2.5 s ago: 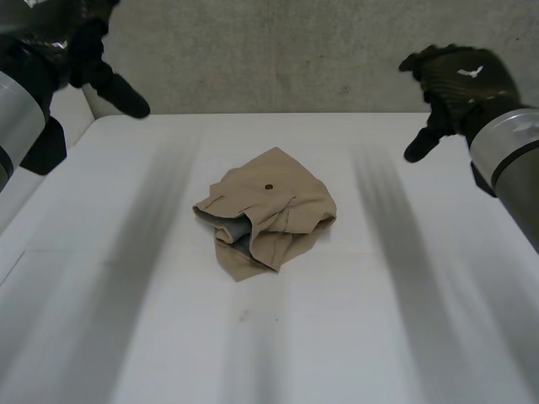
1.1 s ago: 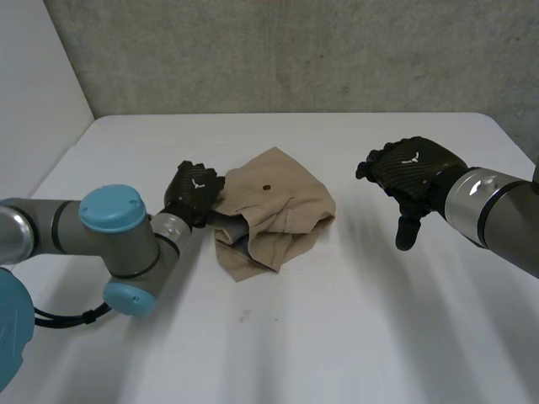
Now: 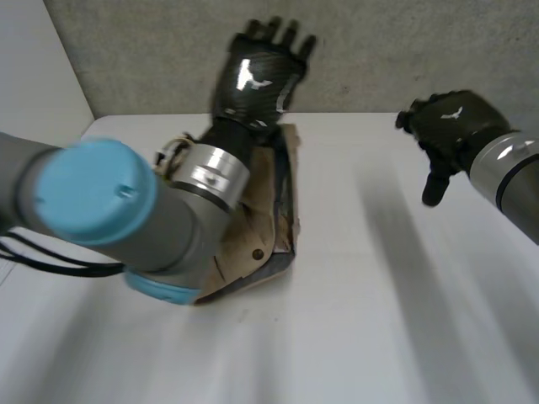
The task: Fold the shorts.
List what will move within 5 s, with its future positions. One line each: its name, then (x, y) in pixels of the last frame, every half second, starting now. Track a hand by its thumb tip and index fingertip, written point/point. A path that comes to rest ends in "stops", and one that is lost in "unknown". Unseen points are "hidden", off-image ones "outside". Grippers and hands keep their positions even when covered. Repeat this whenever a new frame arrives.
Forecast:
khaki shorts: (237, 219) (230, 232) (222, 233) (221, 232) (306, 207) (323, 204) (322, 203) (316, 199) (291, 192) (237, 207) (235, 222)
left robot hand: (275, 140)/(312, 40) (240, 195)/(270, 98) (194, 202)/(216, 113) (135, 206)/(138, 115) (140, 217)/(147, 128) (184, 241)/(196, 180) (222, 261)/(235, 205) (218, 233)/(224, 187) (198, 183)/(207, 151) (131, 101)/(140, 71) (142, 128)/(151, 101)
right robot hand: (430, 202)/(399, 125) (394, 235)/(355, 161) (348, 266)/(299, 192) (262, 284)/(229, 247) (393, 183)/(376, 152) (379, 263)/(354, 207) (354, 288)/(332, 240) (364, 258)/(352, 237) (400, 206)/(386, 181) (432, 138)/(415, 106) (328, 271)/(305, 214)

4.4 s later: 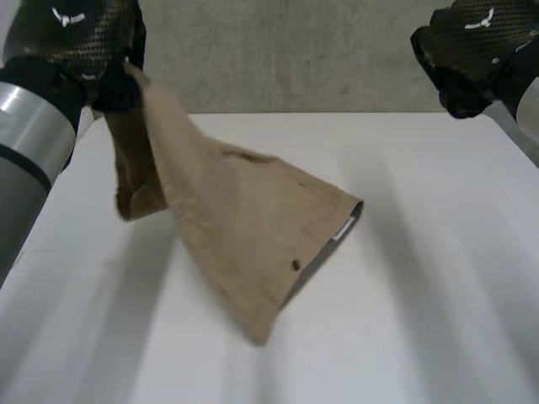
khaki shorts: (237, 205) (235, 219) (233, 231) (233, 231) (239, 225) (249, 213) (263, 240) (266, 234) (267, 236) (267, 237) (278, 61)
left robot hand: (129, 96)/(137, 65) (140, 123)/(149, 95) (148, 144)/(157, 119) (148, 145)/(157, 120) (144, 156)/(153, 131) (137, 173)/(146, 149) (167, 236)/(177, 212) (185, 200)/(193, 177) (180, 214)/(190, 189) (180, 215)/(190, 190) outside
right robot hand: (453, 111)/(437, 84) (349, 244)/(327, 192) (263, 351)/(236, 281) (247, 351)/(227, 291) (298, 300)/(280, 256) (394, 215)/(375, 189) (386, 257)/(365, 236) (379, 259)/(348, 224) (386, 263)/(349, 217) (378, 310)/(355, 266) outside

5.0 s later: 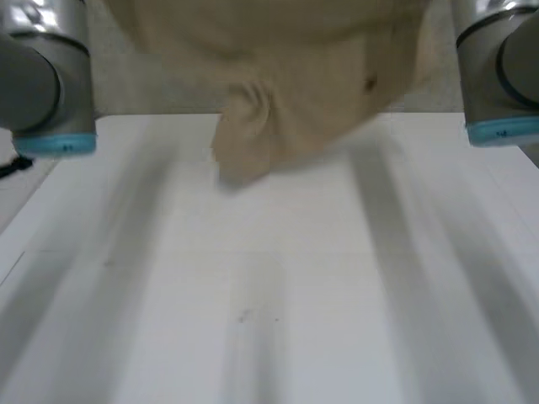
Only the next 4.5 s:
khaki shorts: (278, 61) (290, 146) (302, 232) (297, 117) (251, 36) (283, 217) (271, 285) (270, 282) (268, 280) (264, 279)
left robot hand: outside outside (126, 305)/(147, 268) outside (129, 84)/(129, 46) (153, 285)/(168, 258) (153, 271)/(184, 190) (189, 237)/(213, 192) (182, 230)/(195, 202) (163, 224)/(178, 174)
right robot hand: outside outside (444, 306)/(417, 281) outside (407, 73)/(395, 40) (393, 270)/(373, 246) (421, 353)/(388, 327) (419, 348)/(388, 320) (419, 349)/(387, 322) (415, 337)/(384, 308)

